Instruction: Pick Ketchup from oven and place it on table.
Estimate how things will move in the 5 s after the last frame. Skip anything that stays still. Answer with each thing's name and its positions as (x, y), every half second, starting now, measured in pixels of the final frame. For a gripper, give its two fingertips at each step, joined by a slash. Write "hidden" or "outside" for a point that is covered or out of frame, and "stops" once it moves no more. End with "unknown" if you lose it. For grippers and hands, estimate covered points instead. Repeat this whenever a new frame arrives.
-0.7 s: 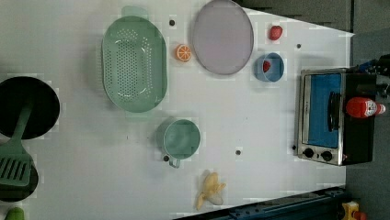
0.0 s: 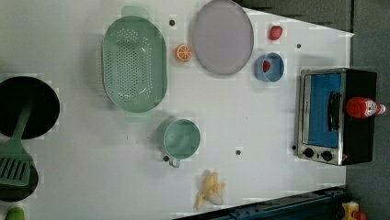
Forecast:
red ketchup bottle: (364, 108) (364, 108) (364, 108) (364, 110) (364, 115) (365, 111) (374, 106) (385, 102) (355, 98) (323, 95) (287, 106)
black robot gripper: outside outside outside outside (367, 101)/(370, 128) (369, 100)/(370, 124) (378, 95)/(380, 118) outside outside (294, 91)/(322, 105) (273, 105)/(297, 118)

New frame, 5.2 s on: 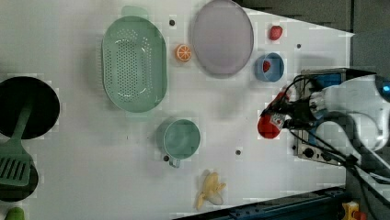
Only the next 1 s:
red ketchup bottle: (274, 116) (261, 121) (256, 122)
black robot gripper: (261, 115)/(283, 126) (249, 117)/(270, 130) (264, 106)/(283, 124)

